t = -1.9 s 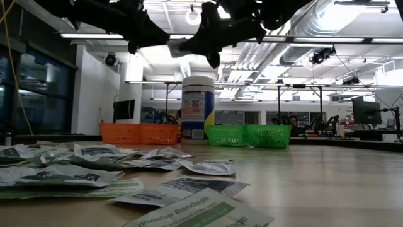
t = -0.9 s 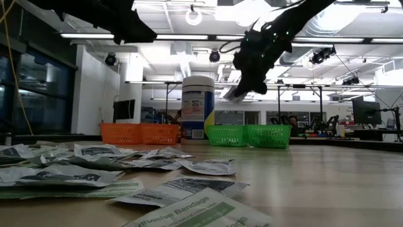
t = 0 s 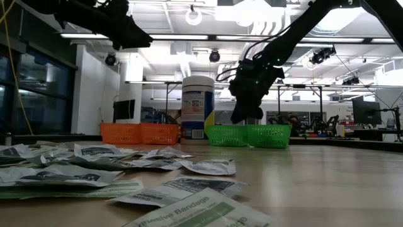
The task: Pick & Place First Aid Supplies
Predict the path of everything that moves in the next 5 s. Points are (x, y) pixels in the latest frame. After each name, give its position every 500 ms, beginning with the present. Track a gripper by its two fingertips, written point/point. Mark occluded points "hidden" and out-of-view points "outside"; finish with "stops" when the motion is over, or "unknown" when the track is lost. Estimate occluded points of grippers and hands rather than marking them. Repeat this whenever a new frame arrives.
small white sachet: (50, 145) (50, 145) (50, 145) (50, 145) (50, 145) (50, 145) (52, 146) (69, 141) (108, 121) (158, 84) (188, 63)
robot's left gripper: (150, 36)/(152, 31) (128, 65)/(130, 58) (92, 85)/(95, 79) (61, 107)/(68, 105) (40, 130)/(48, 134) (33, 143)/(38, 148) (38, 146)/(38, 146) (64, 133)/(64, 133) (100, 116)/(100, 116) (163, 72)/(163, 72) (195, 51)/(195, 51)
robot's right gripper: (231, 120)/(233, 122) (233, 96)/(234, 101) (239, 72)/(241, 76) (241, 64)/(242, 69) (242, 63)/(243, 68) (242, 62)/(243, 68) (242, 61)/(243, 66) (242, 59)/(242, 64) (242, 57)/(242, 63) (241, 56)/(241, 62) (230, 48)/(227, 51)

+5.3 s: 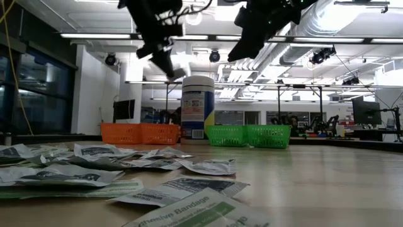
small white sachet: (177, 74) (180, 79) (190, 74) (205, 57) (210, 51) (211, 51) (211, 51) (225, 67) (238, 83) (237, 110) (233, 119)
robot's left gripper: (173, 69)/(173, 69) (165, 81)/(165, 81) (185, 68)/(185, 68) (203, 47)/(203, 47) (204, 44)/(204, 44) (204, 45)/(204, 45) (205, 44)/(204, 44) (199, 37)/(193, 46) (174, 49)/(170, 54) (172, 59)/(170, 60) (160, 48)/(161, 43)
robot's right gripper: (229, 57)/(228, 60) (231, 63)/(232, 65) (225, 54)/(228, 60) (219, 44)/(222, 52) (213, 44)/(215, 52) (212, 46)/(214, 50) (213, 49)/(213, 49) (225, 64)/(225, 64) (242, 79)/(242, 79) (241, 109)/(241, 109) (237, 116)/(237, 116)

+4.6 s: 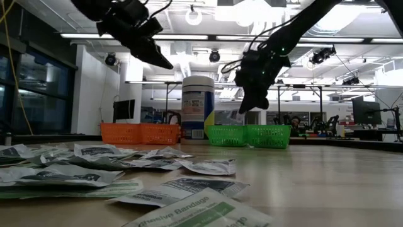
robot's left gripper: (172, 59)/(171, 59) (158, 47)/(159, 41) (154, 39)/(158, 30) (151, 31)/(154, 20) (122, 50)/(123, 39) (53, 65)/(50, 53) (1, 80)/(2, 67) (37, 76)/(35, 53) (43, 71)/(38, 47) outside outside
robot's right gripper: (240, 112)/(240, 112) (237, 117)/(237, 117) (236, 119)/(236, 119) (239, 116)/(241, 120) (246, 78)/(248, 82) (256, 57)/(258, 62) (258, 57)/(260, 62) (254, 54)/(256, 60) stops

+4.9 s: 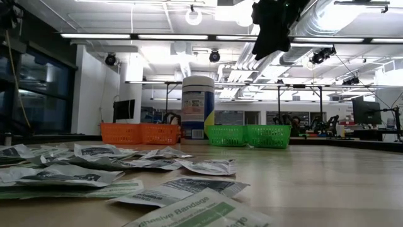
robot's left gripper: outside outside (42, 124)/(13, 138) (52, 116)/(30, 130) (65, 106)/(55, 117) (100, 129)/(104, 131) (97, 139)/(110, 134) (100, 138)/(116, 129) (106, 139)/(122, 130) (115, 141)/(131, 130) (118, 140)/(128, 133)
robot's right gripper: (253, 54)/(256, 59) (253, 54)/(256, 60) (253, 54)/(256, 60) (246, 47)/(250, 54) (204, 69)/(208, 76) (236, 69)/(241, 73) (270, 52)/(273, 55) (275, 45)/(278, 48) stops

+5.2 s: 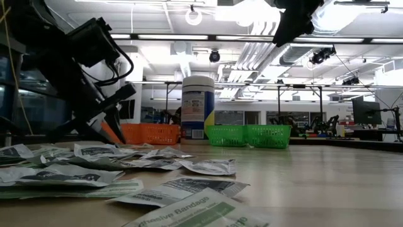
green and white bandage packet: (134, 146) (134, 146) (158, 108) (183, 71) (194, 45) (199, 35) (200, 37) (212, 48) (234, 66) (255, 84) (265, 99)
robot's left gripper: (119, 139)/(125, 135) (120, 139)/(120, 139) (134, 112)/(134, 112) (172, 54)/(172, 54) (186, 21)/(186, 21) (187, 20)/(187, 20) (187, 19)/(187, 19) (187, 19)/(187, 19) (187, 19)/(189, 15) outside outside
robot's right gripper: (273, 44)/(277, 47) (273, 44)/(277, 47) (272, 42)/(275, 46) (260, 31)/(261, 39) (232, 15)/(229, 23) (212, 25)/(209, 33) (197, 32)/(195, 40) (196, 36)/(196, 37) (199, 42)/(199, 42) (249, 83)/(249, 83) (277, 102)/(277, 102)

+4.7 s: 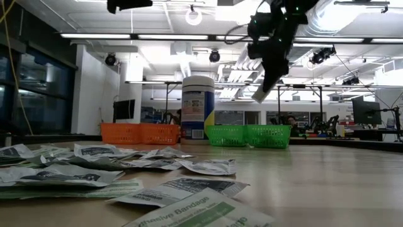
green and white bandage packet: (264, 91) (266, 104) (269, 117) (269, 126) (269, 129) (269, 131) (268, 133) stops
robot's left gripper: outside outside outside (150, 1)/outside (150, 1)/outside (149, 3)/outside (149, 3)/outside (148, 7)/outside (143, 20)/(146, 11) (145, 24)/(146, 14) (167, 76)/(165, 66)
robot's right gripper: (265, 91)/(265, 91) (273, 109)/(273, 109) (270, 121)/(270, 121) (271, 122)/(274, 125) (268, 111)/(270, 114) (271, 123)/(271, 123) (276, 130)/(276, 130) (270, 98)/(270, 98) (262, 65)/(263, 68) (252, 59)/(253, 64) (255, 61)/(257, 66)

